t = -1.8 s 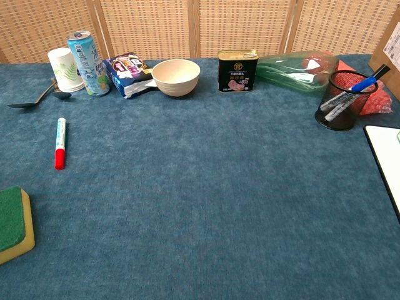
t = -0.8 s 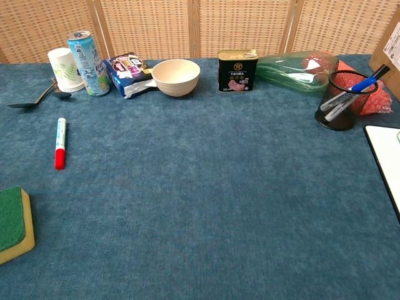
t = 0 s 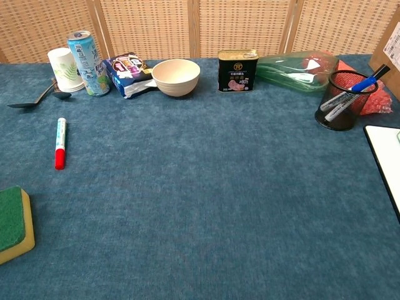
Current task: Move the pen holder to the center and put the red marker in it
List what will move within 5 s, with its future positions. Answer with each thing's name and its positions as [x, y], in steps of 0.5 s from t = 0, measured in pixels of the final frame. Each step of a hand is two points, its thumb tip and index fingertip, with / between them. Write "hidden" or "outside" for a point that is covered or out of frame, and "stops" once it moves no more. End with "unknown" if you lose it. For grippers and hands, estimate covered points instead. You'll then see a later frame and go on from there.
black mesh pen holder: [344, 101] [344, 101] [344, 101] [342, 98] [328, 88] [239, 113] [160, 136] [147, 144] stops
blue-capped marker: [349, 94] [349, 94] [349, 94] [344, 91] [333, 84] [243, 109] [164, 133] [141, 140] stops
black-capped marker: [357, 93] [357, 93] [357, 93] [354, 91] [341, 84] [251, 109] [172, 132] [156, 138] stops
right robot hand: outside outside [356, 103]/[347, 55] [349, 107]/[345, 74] [336, 101]/[330, 62] [250, 129]/[236, 82] [173, 153]/[155, 103] [160, 161]/[142, 111] [161, 156]/[137, 92] [195, 107]/[163, 25] outside

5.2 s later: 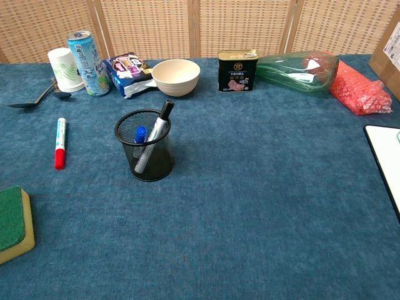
left robot hand: outside outside outside outside [18, 152]/[54, 123] [50, 144]/[71, 131] [46, 145]/[62, 134] [42, 147]/[61, 137] [52, 149]/[71, 138] [60, 148]/[78, 138] [62, 151]/[74, 144]

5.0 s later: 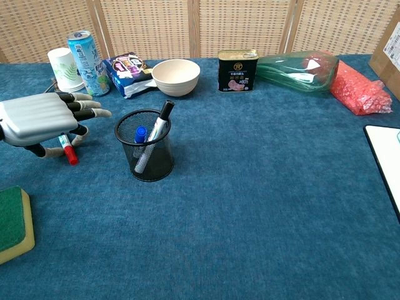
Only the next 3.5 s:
red-capped marker: [65, 141] [62, 131] [65, 91] [77, 71] [118, 79] [129, 104] [148, 134] [148, 134]
left robot hand: [62, 151]/[74, 144] [64, 142]/[72, 133] [69, 101]/[74, 86] [81, 81]/[86, 64] [122, 87]/[125, 69] [130, 109]/[134, 94] [114, 98]/[139, 47] [0, 69]/[18, 28]

